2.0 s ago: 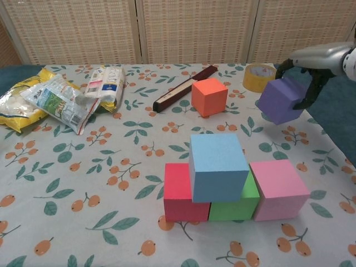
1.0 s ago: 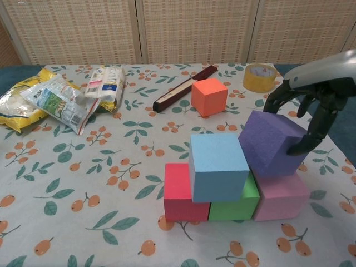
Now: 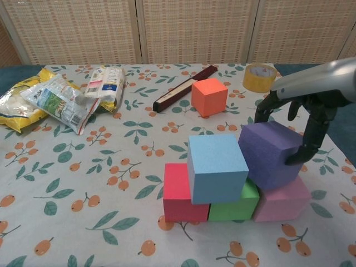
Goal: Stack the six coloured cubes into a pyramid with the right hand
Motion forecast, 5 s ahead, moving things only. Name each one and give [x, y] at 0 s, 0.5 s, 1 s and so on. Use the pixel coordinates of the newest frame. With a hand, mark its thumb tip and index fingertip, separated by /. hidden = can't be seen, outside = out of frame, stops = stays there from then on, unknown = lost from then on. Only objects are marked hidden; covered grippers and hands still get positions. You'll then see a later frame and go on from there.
purple cube: [271, 155] [281, 153] [299, 164] [294, 162] [281, 157] [274, 161] [269, 157] stops
five-fingered robot hand: [286, 162]/[258, 127] [302, 162]/[265, 124] [327, 174]/[279, 132] [319, 172]/[275, 130] [299, 167]/[265, 127] [289, 172]/[259, 133] [286, 159]/[253, 123] [323, 145]/[274, 111] [355, 149]/[305, 118] [355, 174]/[305, 146] [355, 190]/[299, 164]

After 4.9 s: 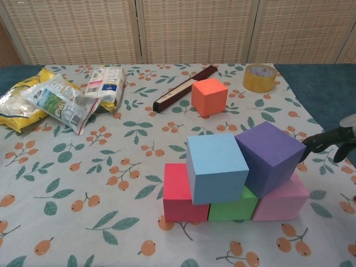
orange cube: [209, 97] [209, 97] [209, 97] [209, 97] [209, 97] [209, 97] [209, 97] [209, 97] [204, 90] [210, 67] [239, 49]
five-fingered robot hand: [355, 188]/[299, 162] [355, 196]/[299, 169] [355, 200]/[295, 174] [355, 200]/[299, 175] [355, 138]/[320, 109] [279, 98]/[248, 66] [240, 92]/[217, 62] [224, 101]/[206, 72] [213, 95]/[201, 71] [221, 71]/[209, 46] [258, 51]/[234, 21]

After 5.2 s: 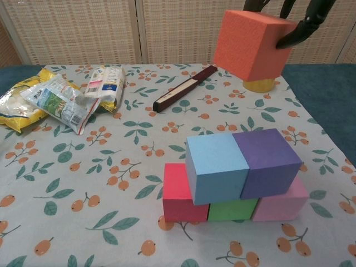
orange cube: [254, 45] [253, 73] [259, 89] [263, 84] [277, 83] [287, 104] [275, 117] [259, 123] [261, 124] [259, 126] [255, 126]
five-fingered robot hand: [277, 46]/[246, 15] [281, 74]/[240, 42] [289, 89]/[240, 56] [294, 85]/[240, 58] [318, 80]/[245, 55] [332, 97]/[253, 78] [312, 107]/[241, 95] [293, 114]/[226, 102] [294, 116]/[227, 104] [292, 117]/[226, 105] [289, 116]/[220, 103]

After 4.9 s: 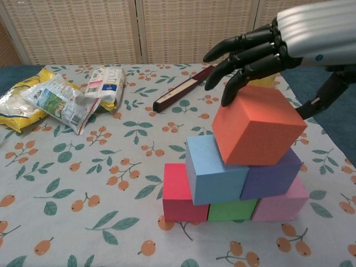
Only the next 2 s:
orange cube: [258, 126] [247, 127] stops
five-fingered robot hand: [291, 117]/[224, 106] [280, 115]/[202, 92] [298, 98]/[237, 53] [340, 50]/[350, 0] outside

